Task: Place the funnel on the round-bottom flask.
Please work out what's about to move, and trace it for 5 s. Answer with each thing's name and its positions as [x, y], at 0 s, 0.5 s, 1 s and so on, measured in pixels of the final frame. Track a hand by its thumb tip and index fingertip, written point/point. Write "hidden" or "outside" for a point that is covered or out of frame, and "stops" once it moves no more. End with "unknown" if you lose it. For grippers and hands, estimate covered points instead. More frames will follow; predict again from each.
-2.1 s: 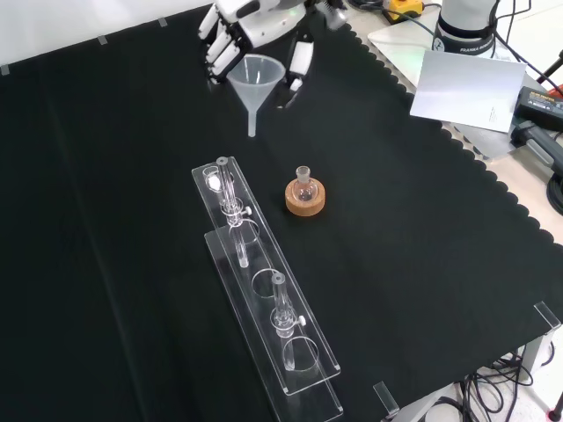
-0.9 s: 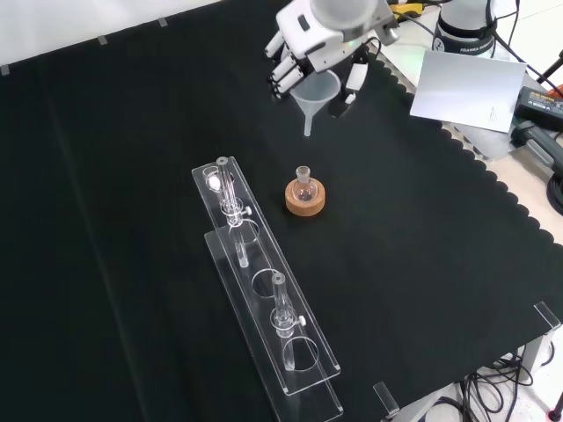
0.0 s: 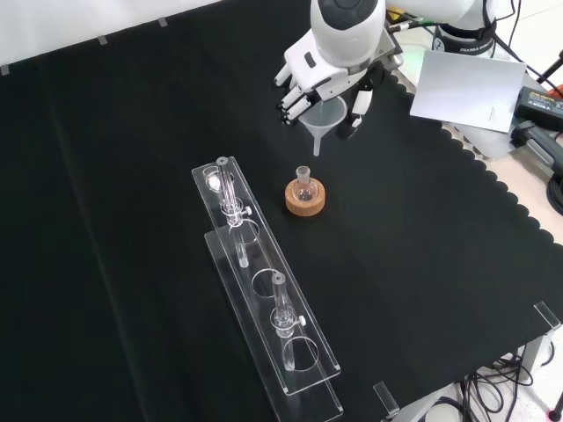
translucent plastic funnel: [320, 118] [311, 129] [304, 134] [305, 132] [309, 131] [311, 133] [308, 136] [307, 139] [305, 139] [303, 141] [300, 144]
white five-fingered robot hand: [343, 135]/[289, 124] [334, 147]/[279, 134] [326, 151]/[272, 138] [327, 150]/[274, 137] [331, 149]/[277, 137] [333, 151]/[279, 139] [328, 156]/[277, 144] [325, 159]/[276, 147] [324, 158]/[274, 146] [321, 160]/[272, 148] [318, 162]/[269, 150]

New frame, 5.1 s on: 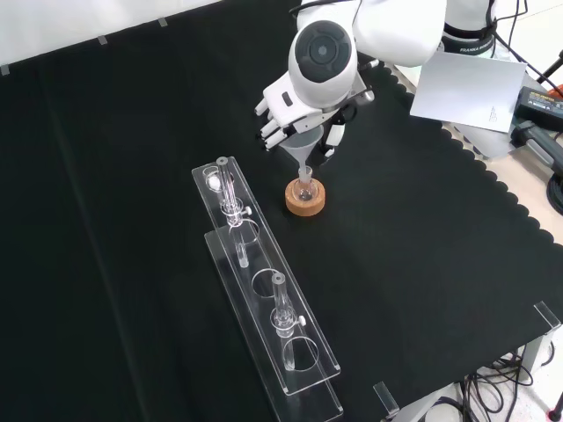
translucent plastic funnel: [300, 144] [302, 146] [304, 148] [304, 148] [305, 151] [307, 155] [302, 153] stops
white five-fingered robot hand: [318, 163]/[268, 150] [320, 165]/[271, 154] [322, 168]/[273, 156] [322, 167]/[272, 156] [324, 169]/[274, 161] [327, 172]/[274, 167] [328, 171]/[265, 169] [332, 168]/[264, 163] [335, 166]/[264, 156] [334, 154]/[260, 141] [313, 120]/[237, 101]

